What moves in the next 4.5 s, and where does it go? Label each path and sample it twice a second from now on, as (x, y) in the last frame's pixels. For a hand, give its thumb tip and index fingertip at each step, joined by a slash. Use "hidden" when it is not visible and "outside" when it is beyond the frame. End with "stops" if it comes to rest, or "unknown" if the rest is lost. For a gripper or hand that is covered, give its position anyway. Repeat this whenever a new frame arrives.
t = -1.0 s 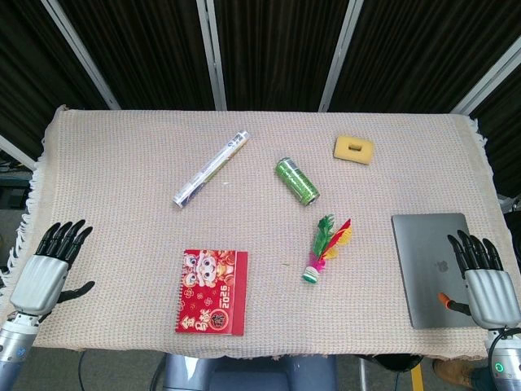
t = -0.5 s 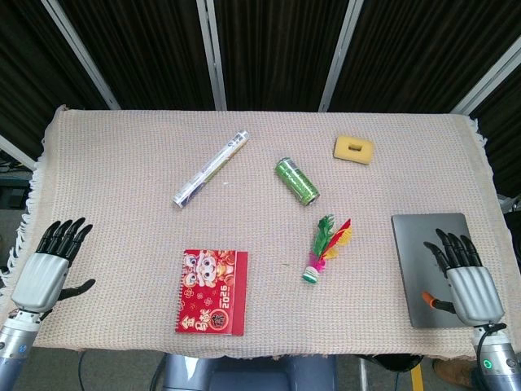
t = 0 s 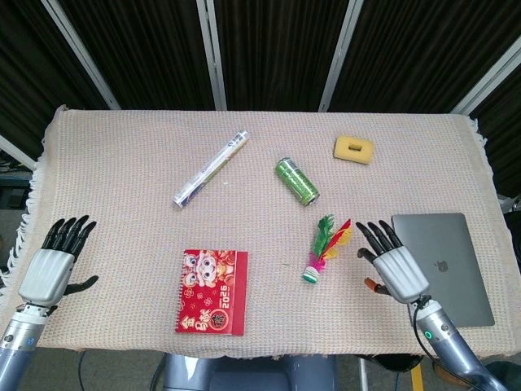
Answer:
colorful feather shuttlecock: (326, 247) (326, 247) (325, 247) (328, 250) (333, 255) (333, 262) (327, 273) (324, 275) (306, 279) (305, 279)
left robot hand: (98, 277)/(96, 222) (97, 271)/(94, 217) (93, 268)/(90, 215) (94, 269)/(91, 215) (96, 271)/(94, 218) (97, 275)/(96, 221) (99, 281)/(99, 225) (99, 285)/(99, 229) (94, 285)/(94, 228) (94, 287)/(94, 229)
right robot hand: (366, 279)/(358, 255) (342, 260)/(332, 235) (334, 247)/(326, 229) (340, 245)/(333, 228) (349, 247)/(340, 233) (351, 256)/(343, 243) (345, 274)/(339, 263) (333, 281)/(323, 275) (313, 292)/(304, 282) (344, 287)/(321, 244)

